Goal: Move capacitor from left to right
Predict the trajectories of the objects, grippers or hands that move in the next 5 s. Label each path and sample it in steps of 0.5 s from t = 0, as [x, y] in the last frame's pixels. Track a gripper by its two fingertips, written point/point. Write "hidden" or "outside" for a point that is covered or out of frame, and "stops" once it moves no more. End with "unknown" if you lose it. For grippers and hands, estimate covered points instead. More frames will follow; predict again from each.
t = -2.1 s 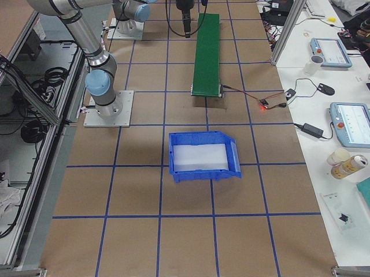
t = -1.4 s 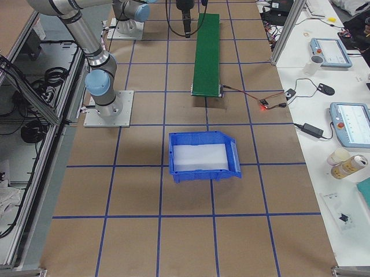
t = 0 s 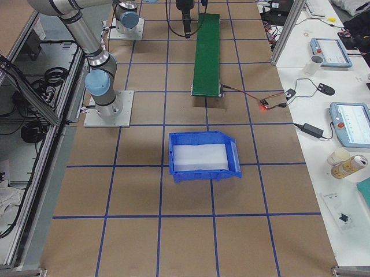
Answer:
robot's left gripper: outside [208, 10]/[208, 13] [211, 14]/[211, 16] [212, 14]/[211, 17] [212, 16]/[212, 18] [214, 13]/[215, 18] [206, 8]/[207, 15] [200, 3]/[201, 10] [199, 2]/[199, 8] stops
robot's right gripper: [187, 27]/[188, 38] [187, 27]/[188, 38] [187, 27]/[188, 38] [187, 27]/[188, 38] [189, 27]/[190, 38] [200, 36]/[202, 48] [214, 52]/[217, 63] [209, 63]/[211, 75] [208, 65]/[210, 78] stops

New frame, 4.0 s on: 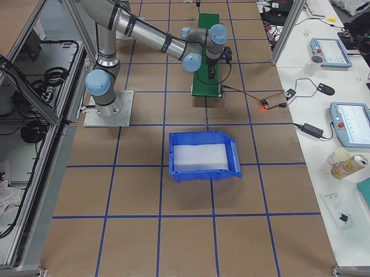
robot's right gripper: [208, 65]/[210, 78] [208, 65]/[210, 78] [208, 64]/[210, 78] [208, 65]/[209, 79] [208, 66]/[209, 79] [209, 63]/[210, 76] [210, 60]/[211, 73] [209, 57]/[210, 70] [209, 59]/[208, 71] [209, 64]/[209, 73] [209, 69]/[210, 73]

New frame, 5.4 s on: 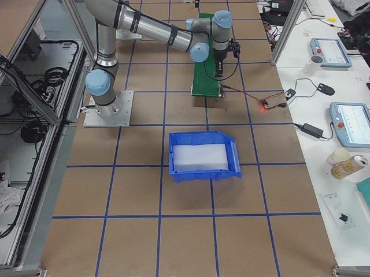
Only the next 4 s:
small dark capacitor: [218, 74] [214, 110] [209, 142] [205, 157] stops
robot's right gripper: [218, 73]/[218, 77] [216, 100]/[218, 104] [207, 142]/[210, 148] [205, 132]/[212, 144] [201, 79]/[208, 93] [195, 44]/[199, 56] [190, 33]/[192, 43] [199, 31]/[201, 41] [204, 32]/[205, 43]

